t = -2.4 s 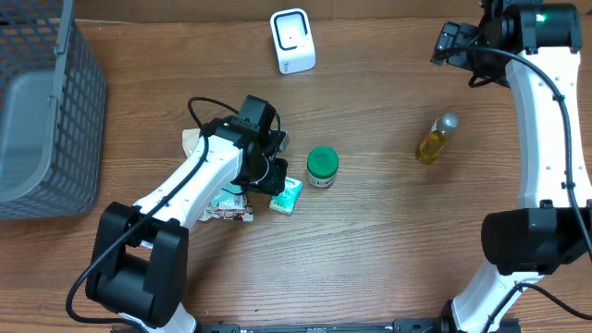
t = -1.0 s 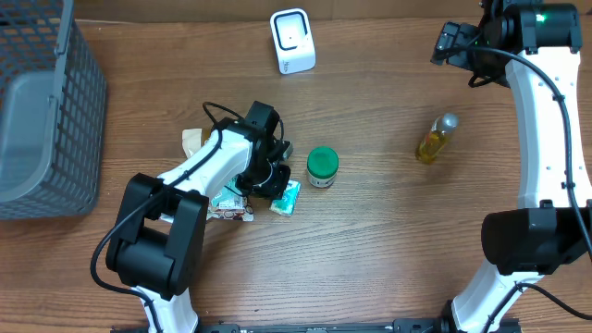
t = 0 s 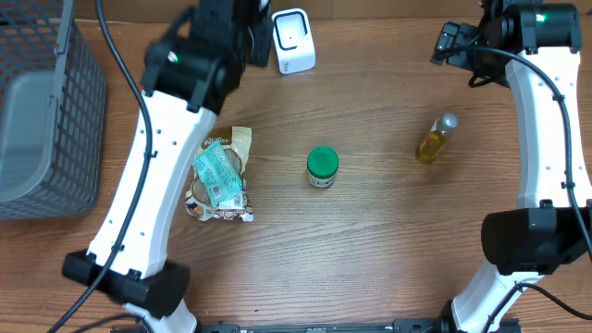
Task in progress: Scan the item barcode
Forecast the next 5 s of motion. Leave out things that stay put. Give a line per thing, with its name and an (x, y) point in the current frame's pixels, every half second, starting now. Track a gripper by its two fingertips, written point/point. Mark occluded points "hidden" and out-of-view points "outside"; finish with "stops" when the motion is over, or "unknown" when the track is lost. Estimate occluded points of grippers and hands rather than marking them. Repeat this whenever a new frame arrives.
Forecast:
small teal tissue pack: hidden hidden hidden hidden hidden hidden hidden (340, 93) (380, 130) (420, 166) (448, 198)
robot's left gripper: (241, 20)/(241, 20) (264, 7)/(264, 7) (277, 4)/(277, 4) (282, 18)/(282, 18) (284, 19)/(284, 19) (282, 20)/(282, 20) (291, 46)/(292, 46) (336, 94)/(336, 94) (376, 121)/(376, 121) (416, 156)/(416, 157) (440, 197)/(440, 197)
robot's right gripper: (441, 55)/(491, 70) (441, 55)/(491, 70) (441, 55)/(491, 70) (441, 55)/(491, 70) (441, 55)/(491, 70) (441, 55)/(490, 70) (441, 55)/(491, 70) (441, 55)/(491, 70) (528, 60)/(575, 89) outside outside

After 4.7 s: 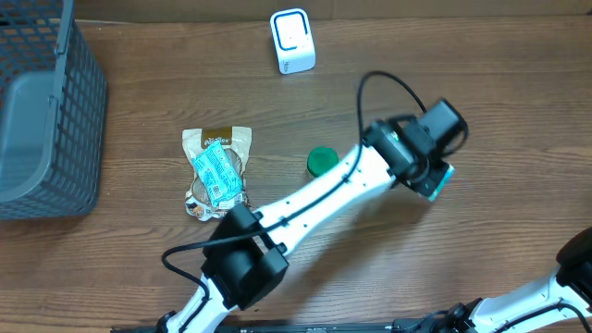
small teal tissue pack: (436, 180) (456, 209) (451, 213) hidden hidden (443, 213) stops
small jar with green lid: (322, 167) (322, 167) (322, 167) (322, 167) (322, 167) (322, 167) (321, 167) (320, 175) (308, 186) (292, 197) (280, 205)
robot's left gripper: (425, 176)/(426, 177) (445, 201)/(445, 202) (440, 204)/(443, 206) (423, 193)/(457, 220) (374, 142)/(419, 169) (315, 137)/(358, 157) (307, 151)/(346, 171) (304, 154)/(342, 174) (304, 159)/(343, 178) (292, 146)/(335, 166) (264, 159)/(308, 178)

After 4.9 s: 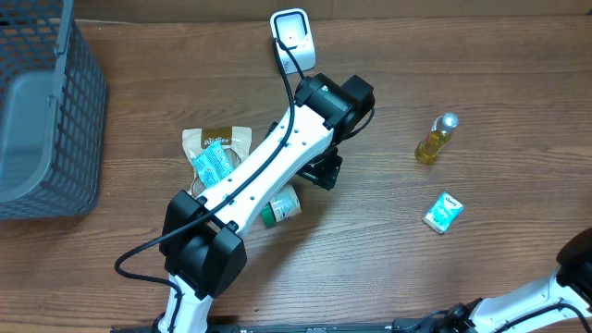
small jar with green lid: (280, 205) (279, 204) (278, 203) (286, 200) (293, 204) stops
robot's left gripper: (268, 160)/(312, 179) (252, 163)/(296, 182) (251, 187)/(292, 207) (259, 195)/(297, 215) (268, 194)/(305, 212) (267, 200)/(299, 217) (271, 175)/(309, 193) (262, 201)/(297, 219) (266, 198)/(295, 215) (266, 196)/(293, 218) (271, 199)/(291, 220)

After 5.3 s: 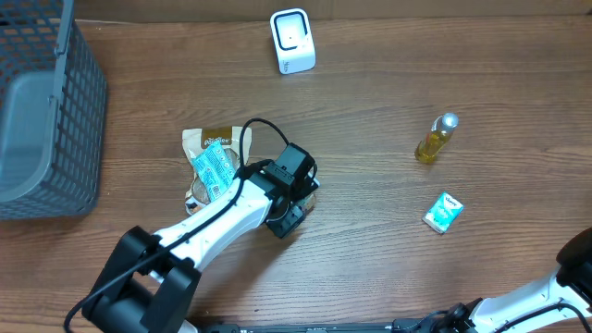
small jar with green lid: (295, 204) (287, 203) (273, 211) (275, 211) (279, 202) (279, 202) (279, 202) (280, 200) (285, 193) (289, 187) (288, 185)
robot's left gripper: (267, 204)/(287, 224) (259, 192)/(280, 215) (251, 208)/(272, 228) (241, 205)/(270, 235) (258, 183)/(290, 212) (265, 159)/(303, 186) (262, 167)/(298, 195) (266, 184)/(297, 213) (276, 192)/(297, 208) (269, 176)/(303, 178) (265, 171)/(306, 179)

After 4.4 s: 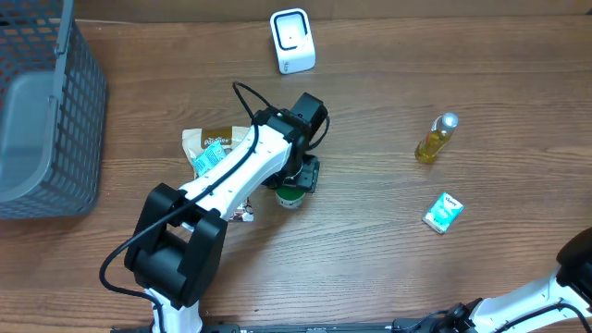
robot's left gripper: (275, 181)/(304, 185) (264, 168)/(307, 173) (270, 175)/(303, 186) (276, 174)/(303, 180) (276, 172)/(306, 177) (273, 172)/(310, 177) (272, 172)/(309, 178) (272, 172)/(309, 178) (271, 173)/(309, 178) (267, 172)/(311, 179) (255, 144)/(303, 154)

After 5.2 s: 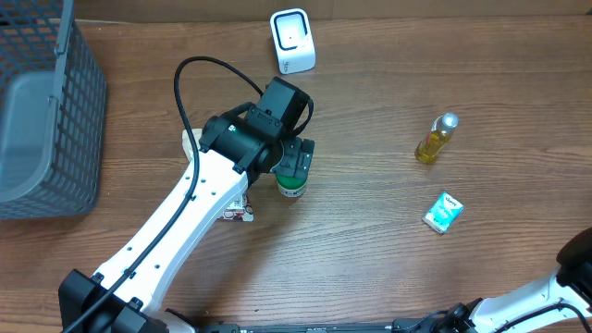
small jar with green lid: (291, 177) (291, 177) (291, 177) (291, 177) (292, 177) (292, 177) (293, 176) (293, 176) (293, 176) (293, 176) (292, 162)
robot's left gripper: (250, 148)/(298, 159) (260, 164)/(303, 179) (272, 164)/(312, 181) (272, 171)/(311, 187) (278, 174)/(308, 185) (278, 178)/(305, 182) (278, 176)/(308, 181) (277, 175)/(310, 180) (278, 174)/(309, 179) (277, 177)/(309, 182) (274, 179)/(301, 183)

